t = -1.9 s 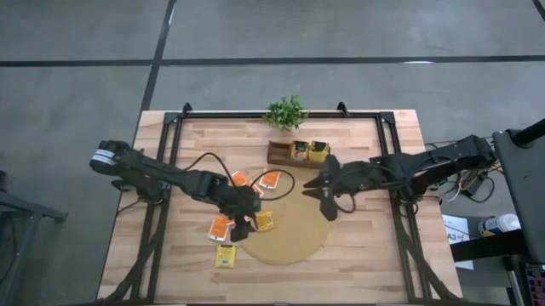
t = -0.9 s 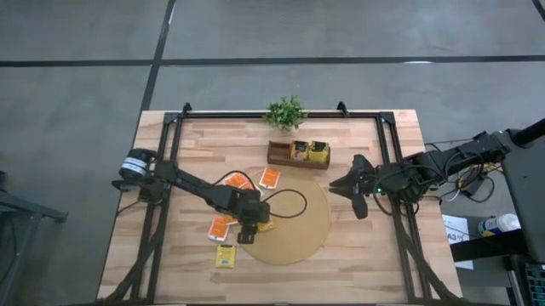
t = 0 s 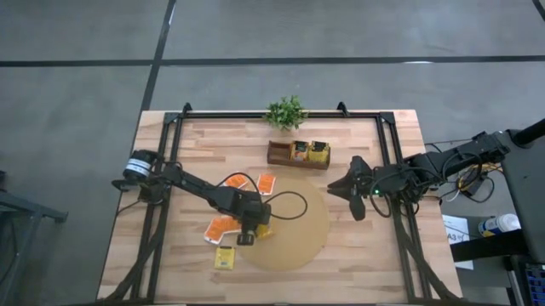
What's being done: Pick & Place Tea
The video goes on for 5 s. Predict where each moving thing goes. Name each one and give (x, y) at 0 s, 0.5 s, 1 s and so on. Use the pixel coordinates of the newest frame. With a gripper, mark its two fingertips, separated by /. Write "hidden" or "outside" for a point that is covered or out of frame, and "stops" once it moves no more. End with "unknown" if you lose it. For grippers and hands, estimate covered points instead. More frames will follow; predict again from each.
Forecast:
robot's left gripper: (257, 225)/(257, 226) (262, 223)/(262, 223) (259, 225)/(259, 225) (260, 229)/(260, 232) (259, 225)/(259, 237) (259, 221)/(259, 233) (251, 199)/(253, 212) (238, 200)/(240, 214) (231, 192)/(233, 205) stops
robot's right gripper: (327, 191)/(328, 188) (327, 190)/(328, 186) (327, 190)/(328, 186) (327, 190)/(327, 186) (326, 190)/(326, 187) (307, 210)/(307, 206) (292, 225)/(292, 213) (278, 236)/(276, 221) (269, 239)/(266, 225) (268, 237)/(264, 224) (273, 233)/(270, 221)

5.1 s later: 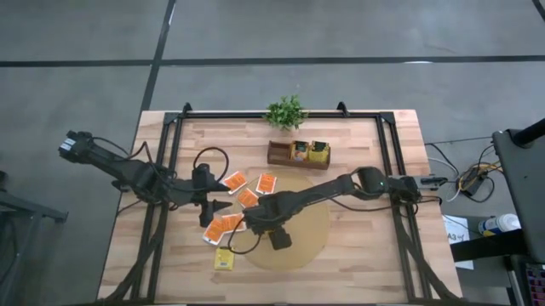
yellow tea bag: (266, 228) (266, 227) (269, 219) (276, 201) (279, 194) (278, 196) (278, 196) (278, 196) (278, 196) (280, 189) (286, 173)
robot's left gripper: (230, 189)/(232, 203) (230, 189)/(232, 202) (231, 188)/(232, 202) (247, 190)/(244, 207) (266, 186)/(263, 203) (273, 188)/(270, 205) (273, 189)/(272, 201) (273, 195)/(272, 196) (272, 195)/(272, 195) (269, 189)/(269, 189) (274, 169)/(274, 169)
robot's right gripper: (273, 233)/(270, 222) (270, 228)/(269, 225) (276, 220)/(275, 218) (283, 198)/(283, 196) (285, 199)/(284, 196) (284, 199)/(284, 197) (281, 199)/(281, 197) (281, 199)/(281, 197) (281, 201)/(280, 194) (288, 193)/(284, 179) (312, 162)/(310, 146)

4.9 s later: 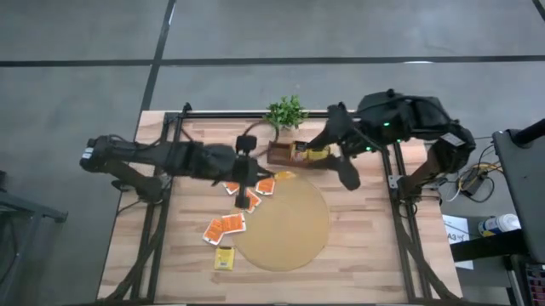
yellow tea bag: (284, 176) (291, 161) (297, 146) (300, 142) (299, 145) (299, 147) stops
robot's left gripper: (273, 174)/(273, 174) (274, 148)/(274, 148) (286, 138)/(286, 138) (295, 137)/(295, 137) (294, 148)/(294, 148) (292, 150)/(292, 150) (289, 150)/(289, 150) (288, 150)/(288, 150) (288, 146)/(288, 149) (289, 137)/(288, 143) (287, 134)/(287, 134)
robot's right gripper: (307, 166)/(305, 150) (321, 159)/(320, 143) (323, 160)/(323, 144) stops

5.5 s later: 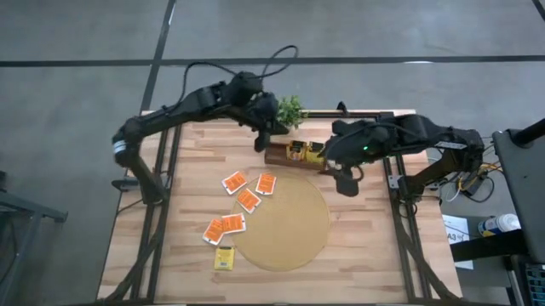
robot's left gripper: (285, 130)/(285, 131) (262, 138)/(262, 138) (243, 144)/(243, 144) (241, 145)/(241, 145) (241, 145)/(241, 145) (241, 145)/(241, 145) (241, 145)/(241, 145) (241, 145)/(241, 145) (241, 145)/(241, 145) (240, 146)/(240, 146) (222, 161)/(222, 161)
robot's right gripper: (319, 173)/(318, 158) (309, 168)/(309, 160) (302, 153)/(302, 153) (297, 145)/(297, 145) (295, 144)/(295, 144) (297, 147)/(297, 147) (297, 145)/(297, 145) (300, 145)/(300, 145) (304, 148)/(304, 148) (299, 141)/(299, 141) (304, 135)/(304, 135)

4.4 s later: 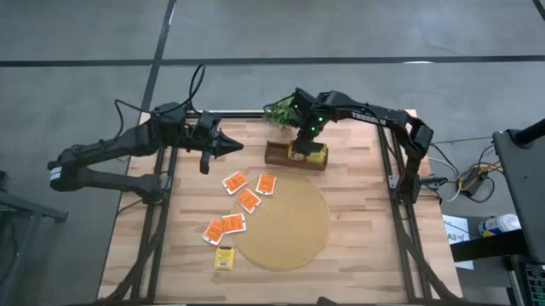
robot's left gripper: (241, 145)/(241, 145) (224, 158)/(224, 158) (214, 183)/(214, 183) (222, 200)/(216, 204) (217, 226)/(205, 235) (203, 237)/(197, 249) (210, 245)/(211, 259) (215, 254)/(225, 262) (217, 257)/(230, 262) (218, 256)/(231, 260) (222, 258)/(227, 259)
robot's right gripper: (300, 141)/(300, 141) (303, 136)/(303, 136) (311, 136)/(311, 136) (307, 145)/(307, 145) (306, 147)/(306, 147) (306, 148)/(306, 148) (306, 148)/(306, 148) (306, 148)/(306, 148) (307, 146)/(307, 145) stops

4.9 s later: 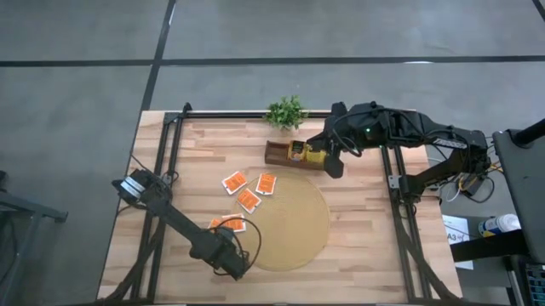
yellow tea bag: hidden hidden hidden (257, 215) (269, 208) (277, 197) (282, 191) stops
robot's left gripper: (221, 258)/(228, 259) (221, 254)/(222, 254) (242, 222)/(243, 223) (260, 214)/(260, 215) (272, 201)/(272, 202) (279, 197)/(279, 198) (284, 188)/(283, 189) (283, 188)/(283, 189) (284, 187)/(284, 188) (284, 188)/(284, 189) (282, 188)/(281, 196)
robot's right gripper: (307, 143)/(307, 143) (307, 142)/(307, 142) (309, 154)/(309, 154) (304, 166)/(302, 160) (300, 179)/(295, 167) (292, 187)/(287, 178) (292, 187)/(287, 179) (291, 187)/(287, 179) (290, 187)/(288, 183) (287, 187)/(287, 187) (293, 189)/(293, 189)

